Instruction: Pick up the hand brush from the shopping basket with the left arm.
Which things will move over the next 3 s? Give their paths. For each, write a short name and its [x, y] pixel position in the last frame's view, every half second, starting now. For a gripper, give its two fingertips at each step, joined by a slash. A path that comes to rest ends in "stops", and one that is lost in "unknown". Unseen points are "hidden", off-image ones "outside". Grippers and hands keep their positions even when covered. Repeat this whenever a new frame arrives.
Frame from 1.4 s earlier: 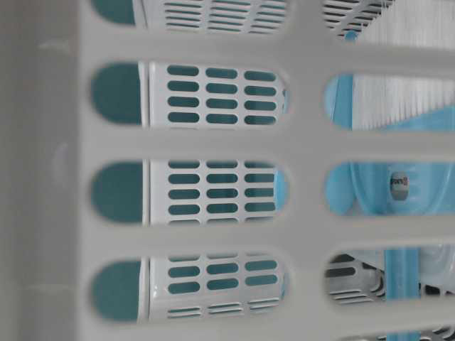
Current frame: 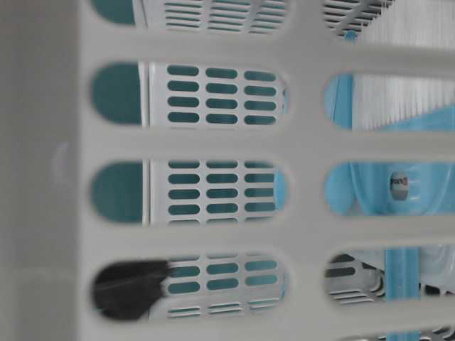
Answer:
blue hand brush: [403, 167] [403, 167] [403, 167] [403, 167] [403, 167] [392, 163] [358, 156]
black robot gripper: [173, 269]/[164, 293] [342, 277]/[344, 312] [437, 291]/[449, 324] [435, 298]/[454, 334] [435, 285]/[454, 299] [424, 286]/[432, 292] [348, 283]/[352, 293]

